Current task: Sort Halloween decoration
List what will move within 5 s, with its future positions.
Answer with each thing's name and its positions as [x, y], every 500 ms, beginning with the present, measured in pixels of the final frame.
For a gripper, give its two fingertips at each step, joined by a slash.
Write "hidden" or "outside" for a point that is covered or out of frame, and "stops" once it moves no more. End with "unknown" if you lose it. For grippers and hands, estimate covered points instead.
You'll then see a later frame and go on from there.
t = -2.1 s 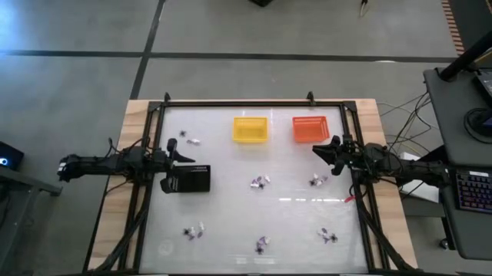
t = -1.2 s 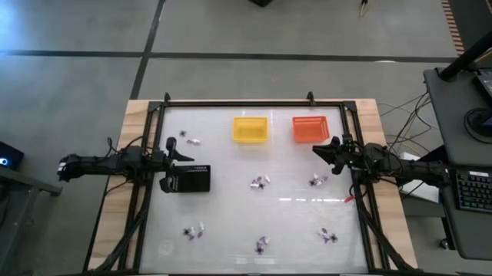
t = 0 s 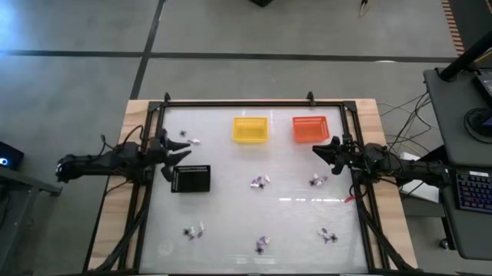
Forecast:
robot's left gripper: [190, 146]/[191, 151] [181, 133]/[183, 137] [178, 125]/[181, 129] [182, 126]/[185, 130] [182, 126]/[184, 129] [183, 127]/[186, 131] [185, 130]/[187, 134] [184, 130]/[186, 134] [175, 126]/[178, 130] [176, 130]/[178, 134] [176, 131]/[178, 136]
robot's right gripper: [310, 151]/[310, 149] [310, 151]/[310, 149] [310, 150]/[311, 148] [311, 146]/[312, 144] [311, 146]/[312, 144] [310, 151]/[310, 149] [314, 139]/[315, 137] [310, 136]/[312, 132] [285, 146]/[288, 143] [269, 159]/[273, 157] [266, 174]/[271, 171]

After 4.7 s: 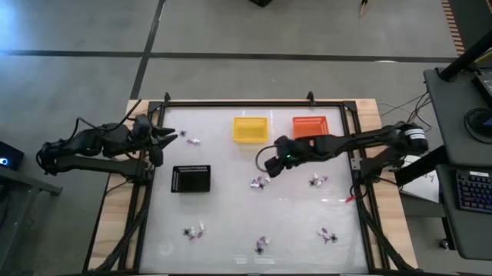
robot's left gripper: [176, 131]/[178, 135] [177, 133]/[179, 137] [177, 133]/[179, 138] [177, 133]/[179, 138] [177, 133]/[179, 138] [177, 133]/[179, 138] [177, 134]/[179, 138] [177, 134]/[179, 138] [177, 134]/[179, 138] [180, 135]/[183, 139] [189, 149]/[191, 154]
robot's right gripper: [268, 166]/[273, 163] [265, 178]/[270, 174] [266, 180]/[271, 176] [267, 180]/[271, 178] [270, 180]/[270, 179] [283, 161]/[284, 161] [301, 137]/[302, 137] [313, 130]/[314, 129] [311, 127]/[315, 125] [306, 133]/[310, 131] [293, 139]/[298, 137]

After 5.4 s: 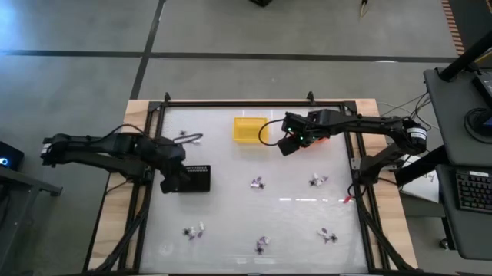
robot's left gripper: [189, 175]/[190, 180] [186, 191]/[187, 196] [189, 211]/[190, 215] [197, 231]/[199, 235] [199, 229]/[201, 234] [198, 229]/[200, 234] [199, 232]/[201, 237] [197, 232]/[199, 236] [197, 232]/[200, 237] [199, 234]/[200, 237] [201, 236]/[201, 236]

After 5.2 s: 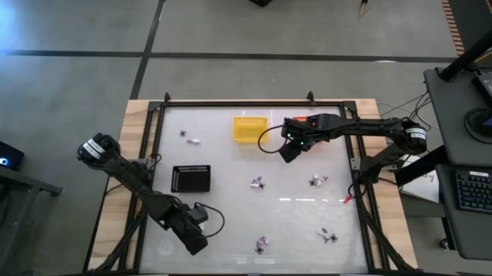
robot's left gripper: [201, 236]/[201, 236] [195, 206]/[195, 206] [191, 180]/[191, 180] [185, 176]/[185, 176] [182, 174]/[184, 175] [188, 173]/[191, 175] stops
robot's right gripper: [292, 149]/[296, 146] [292, 151]/[296, 148] [291, 153]/[295, 150] [289, 153]/[294, 151] [282, 152]/[286, 150] [274, 161]/[279, 159] [262, 182]/[265, 179] [258, 186]/[262, 182] [260, 188]/[263, 184] [265, 187]/[265, 187] [263, 178]/[263, 178]

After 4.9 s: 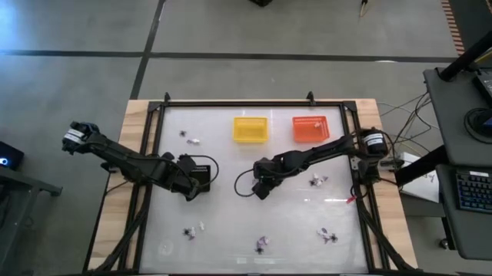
robot's left gripper: [187, 173]/[189, 175] [189, 173]/[191, 175] [189, 172]/[191, 175] [189, 172]/[191, 175] [189, 172]/[191, 175] [185, 166]/[187, 169] [183, 159]/[185, 162] [179, 156]/[181, 159] stops
robot's right gripper: [264, 183]/[265, 183] [264, 176]/[265, 176] [268, 182]/[271, 180] [269, 183]/[273, 179] [272, 184]/[274, 182] [270, 184]/[270, 184] [262, 178]/[262, 177] [257, 153]/[257, 153] [258, 126]/[259, 126] stops

